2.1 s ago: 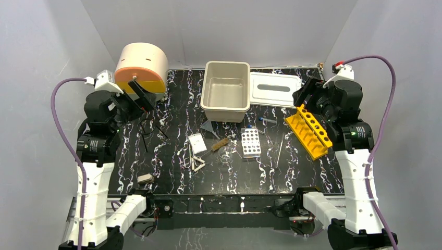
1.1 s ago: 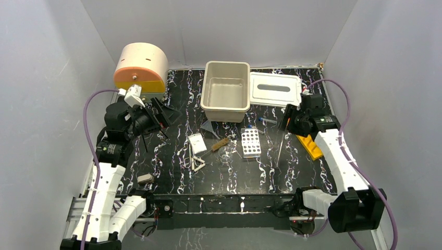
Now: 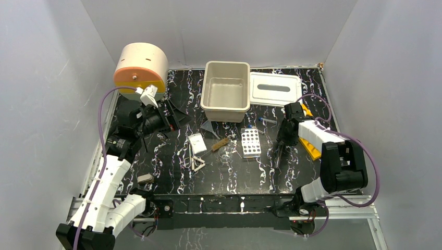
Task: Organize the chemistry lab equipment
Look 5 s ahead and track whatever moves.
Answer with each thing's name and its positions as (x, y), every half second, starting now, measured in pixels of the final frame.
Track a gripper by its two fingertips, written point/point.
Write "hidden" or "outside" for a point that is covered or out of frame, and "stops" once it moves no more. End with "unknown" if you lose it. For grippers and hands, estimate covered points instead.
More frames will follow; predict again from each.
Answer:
clear glass test tube: (280, 151) (280, 151) (277, 148) (274, 134) (271, 120) (265, 128) (263, 124) (253, 118) (253, 118) (253, 120) (251, 122)
robot's left gripper: (180, 121)/(194, 117) (184, 123)/(197, 120) (193, 129)/(207, 126) (239, 140)/(256, 143) (256, 138)/(269, 138) (266, 138)/(269, 138) (263, 139)/(266, 140) (246, 128)/(248, 129) (244, 135)/(246, 136) stops
robot's right gripper: (280, 141)/(287, 144) (281, 142)/(284, 143) (278, 135)/(282, 136) (276, 124)/(279, 125) (269, 118)/(271, 120) (266, 117)/(268, 119) (261, 110)/(270, 116) (257, 108)/(265, 114) (252, 107)/(258, 113) (252, 111)/(255, 115) (250, 113)/(253, 118)

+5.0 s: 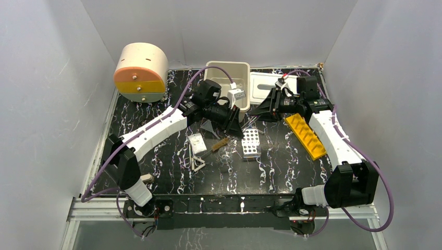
clear glass test tube: (251, 122) (251, 122) (249, 123) (249, 121) (259, 112) (283, 102) (309, 99) (310, 102) (309, 106) stops
robot's left gripper: (243, 135)/(244, 137) (242, 136)/(243, 138) (241, 136)/(242, 137) (241, 135)/(242, 136) (229, 120)/(243, 127) (207, 120)/(225, 122) (200, 124)/(220, 124) (198, 120)/(218, 119) (198, 117)/(217, 116) stops
robot's right gripper: (251, 113)/(253, 117) (250, 114)/(252, 117) (249, 114)/(252, 119) (250, 116)/(251, 117) (257, 100)/(259, 101) (295, 86)/(299, 86) (312, 91)/(316, 92) (314, 91)/(318, 93) (312, 97)/(316, 98) (313, 99)/(317, 101) (313, 102)/(316, 103)

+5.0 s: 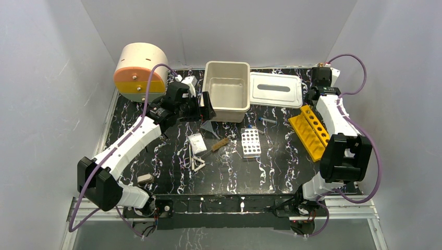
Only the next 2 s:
robot's right gripper: (312, 102)/(316, 103) (313, 102)/(317, 104) (305, 95)/(319, 102) (303, 79)/(316, 83) (260, 117)/(275, 120)

